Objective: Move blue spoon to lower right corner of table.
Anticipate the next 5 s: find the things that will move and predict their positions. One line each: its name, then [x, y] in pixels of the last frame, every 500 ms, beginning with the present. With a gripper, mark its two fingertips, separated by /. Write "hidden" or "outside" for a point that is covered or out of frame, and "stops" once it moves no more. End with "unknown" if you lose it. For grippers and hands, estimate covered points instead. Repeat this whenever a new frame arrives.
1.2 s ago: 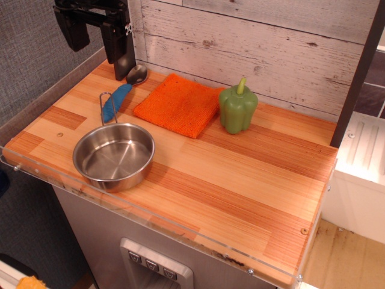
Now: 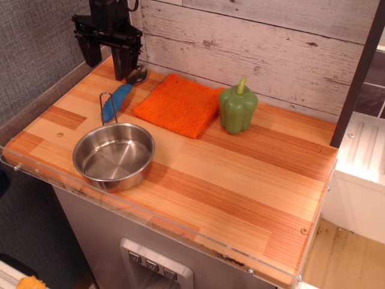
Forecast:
spoon with blue handle: [124, 92] [124, 92] [124, 92] [122, 91] [119, 88] [115, 89] [114, 91] [117, 93] [127, 84] [138, 54] [177, 80]
black robot gripper: [94, 66]/[123, 79] [94, 83]/[127, 93] [99, 95]/[126, 103] [105, 96]/[125, 102] [108, 94]/[123, 99] [104, 96]/[120, 101] [102, 97]/[118, 102] [106, 98]/[120, 103] [114, 89]/[127, 95] [124, 58]/[138, 64] [162, 87]/[180, 93]

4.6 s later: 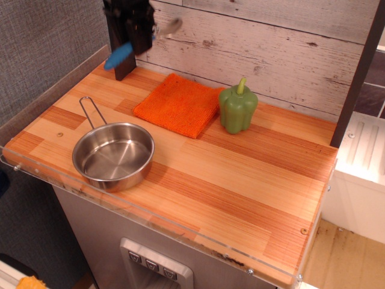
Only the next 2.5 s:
spoon with blue handle: [141, 44] [186, 89] [212, 156] [231, 174] [237, 178] [240, 186]
black robot gripper: [126, 48]/[141, 54] [171, 97]/[190, 102] [195, 166]/[216, 175] [213, 186]/[234, 195] [201, 161]/[233, 175] [184, 140]/[229, 158]

